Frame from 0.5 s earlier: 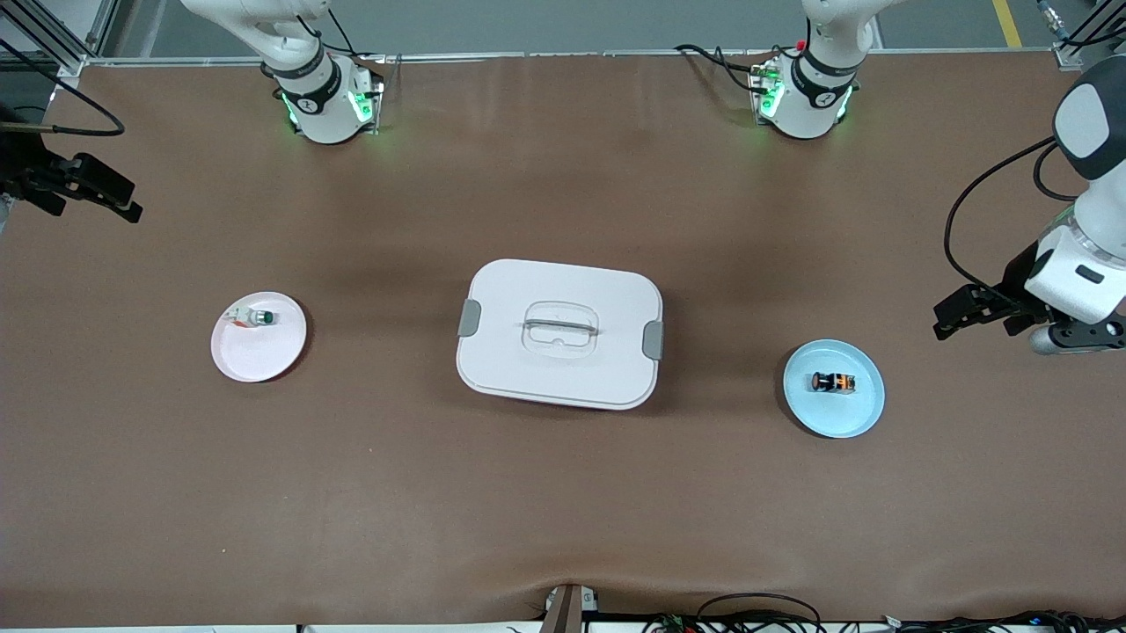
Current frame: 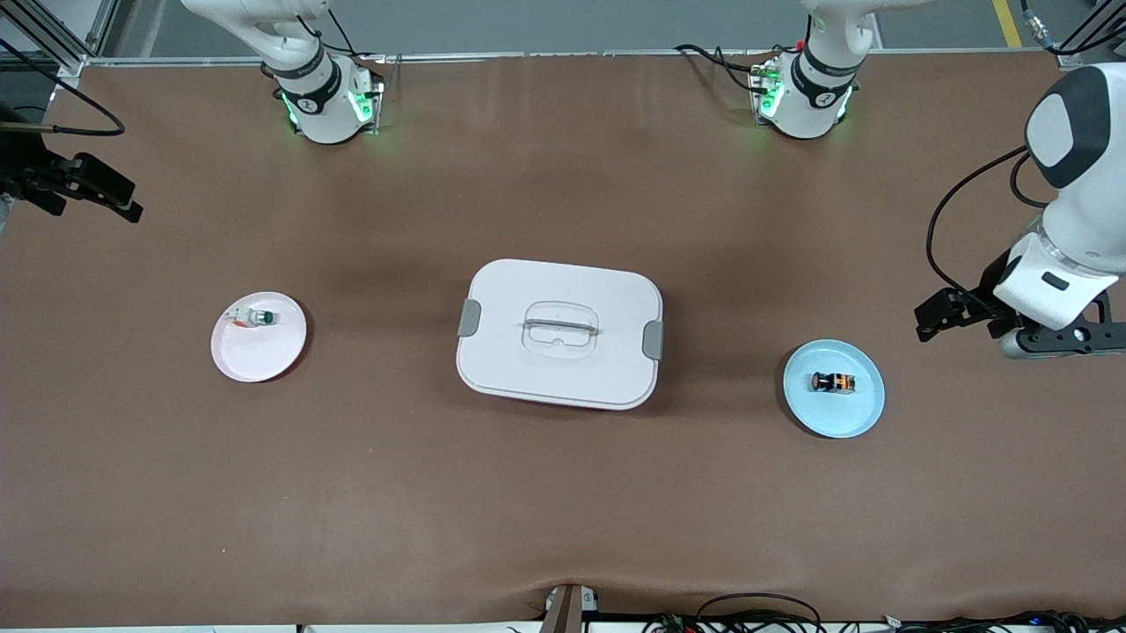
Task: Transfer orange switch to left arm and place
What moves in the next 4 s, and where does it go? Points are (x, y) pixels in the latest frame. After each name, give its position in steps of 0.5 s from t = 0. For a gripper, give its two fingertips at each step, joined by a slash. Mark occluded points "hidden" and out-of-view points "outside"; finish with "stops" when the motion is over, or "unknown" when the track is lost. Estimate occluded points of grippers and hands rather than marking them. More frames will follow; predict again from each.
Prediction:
robot's left gripper: (923, 336)/(988, 333) (919, 337)/(984, 333) (922, 337)/(986, 329) (913, 317)/(978, 308) (953, 278)/(1023, 269) (957, 254)/(1027, 246) (946, 250)/(1015, 243) stops

